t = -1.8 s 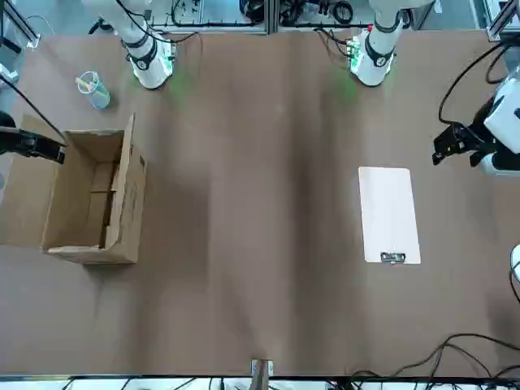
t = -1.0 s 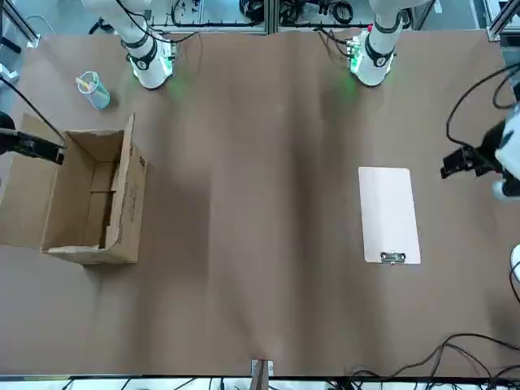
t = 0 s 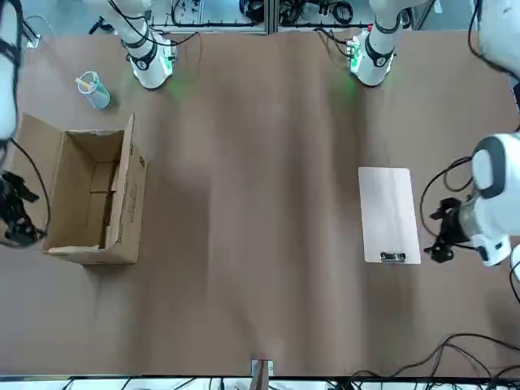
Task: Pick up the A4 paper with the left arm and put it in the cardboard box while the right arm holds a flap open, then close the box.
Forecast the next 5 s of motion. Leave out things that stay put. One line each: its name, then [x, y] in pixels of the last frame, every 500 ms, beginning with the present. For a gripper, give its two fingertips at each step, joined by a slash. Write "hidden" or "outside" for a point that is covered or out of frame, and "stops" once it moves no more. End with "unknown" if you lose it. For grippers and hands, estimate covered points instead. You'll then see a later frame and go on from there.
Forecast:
cardboard box: [84, 193] [84, 193] [84, 193] [84, 193] [84, 193] [84, 193] [85, 192] [89, 187] [113, 181] [160, 185] [192, 184]
white A4 paper with metal clip: [388, 215] [388, 215] [388, 215] [388, 215] [388, 215] [389, 216] [390, 216] [391, 216] [395, 223] [414, 220] [423, 201]
left gripper: [32, 239]/[37, 199] [35, 249]/[39, 210] [37, 259]/[42, 221] [39, 269]/[45, 232] [45, 266]/[49, 234] [48, 257]/[50, 241] [52, 252]/[52, 245] [58, 246]/[57, 239] [81, 240]/[79, 233] [122, 238]/[121, 230] [153, 236]/[153, 228]
right gripper: [430, 255]/[434, 216] [416, 261]/[418, 225] [402, 267]/[403, 233] [388, 273]/[388, 242] [386, 265]/[388, 248] [385, 261]/[387, 252] [384, 260]/[387, 253] [384, 260]/[387, 253] [389, 265]/[392, 259] [403, 261]/[406, 255] [407, 242]/[410, 236]

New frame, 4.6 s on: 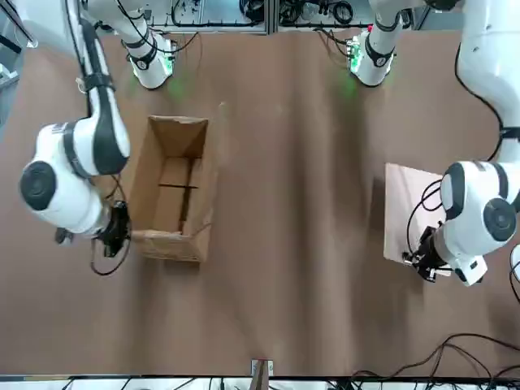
cardboard box: [170, 186] [197, 183] [224, 180] [247, 178] [250, 181] [251, 183] [248, 183] stops
white A4 paper with metal clip: [418, 219] [424, 197] [430, 175] [435, 156] [429, 146] [407, 138] [371, 130] [344, 120] [313, 124] [284, 132] [272, 144]
left gripper: [131, 237]/[130, 230] [159, 235]/[158, 228] [187, 233]/[187, 226] [210, 232]/[211, 225] [213, 235]/[215, 227] [214, 240]/[217, 229] [211, 245]/[218, 239] [200, 233]/[209, 230] [164, 224]/[173, 219] [123, 218]/[130, 210] [86, 215]/[92, 207]
right gripper: [405, 260]/[409, 253] [407, 238]/[410, 231] [408, 216]/[412, 209] [409, 196]/[413, 190] [402, 186]/[406, 180] [381, 180]/[385, 174] [351, 175]/[355, 169] [324, 165]/[328, 159] [297, 167]/[301, 160] [273, 171]/[277, 165] [260, 184]/[263, 177]

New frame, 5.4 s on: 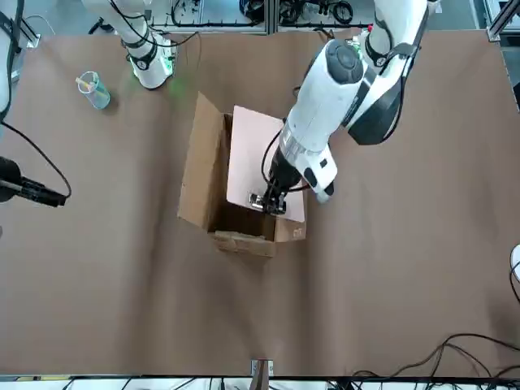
white A4 paper with metal clip: [266, 163] [259, 170] [253, 173] [250, 174] [248, 174] [247, 175] [248, 175] [247, 176] [246, 177] [249, 191] [250, 193]
left gripper: [59, 206]/[65, 197] [63, 200]/[67, 192] [67, 200]/[71, 192] [68, 200]/[72, 192] [69, 200]/[73, 192] [69, 200]/[73, 192] [69, 200]/[73, 192] [71, 200]/[75, 191] [74, 200]/[78, 191] [82, 198]/[86, 189] [106, 190]/[110, 180]
right gripper: [254, 203]/[258, 197] [247, 210]/[250, 203] [242, 210]/[245, 203] [239, 210]/[242, 203] [237, 211]/[240, 204] [235, 211]/[238, 206] [236, 212]/[239, 206] [236, 213]/[239, 207] [236, 213]/[240, 207] [242, 227]/[249, 225] [241, 218]/[249, 218]

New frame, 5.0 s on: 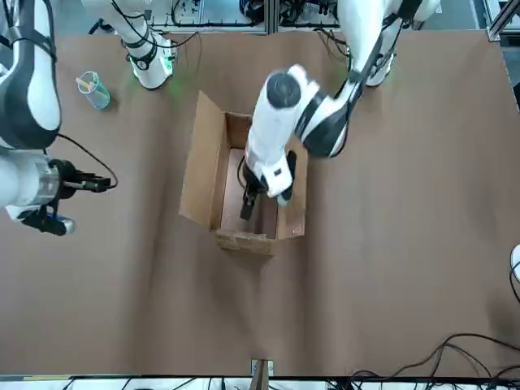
left gripper: [106, 190]/[110, 180] [127, 184]/[129, 172] [146, 180]/[149, 166] [171, 180]/[173, 165] [192, 178]/[193, 163] [210, 176]/[211, 160] [228, 184]/[228, 170] [232, 192]/[231, 179] [232, 194]/[231, 180] [217, 195]/[217, 182] [181, 197]/[184, 186]
right gripper: [241, 218]/[249, 218] [306, 193]/[310, 187] [324, 213]/[325, 200] [289, 208]/[290, 196] [263, 209]/[265, 197] [253, 214]/[256, 204] [253, 215]/[255, 204] [260, 215]/[262, 205] [287, 220]/[288, 209] [327, 220]/[327, 208] [364, 203]/[364, 188]

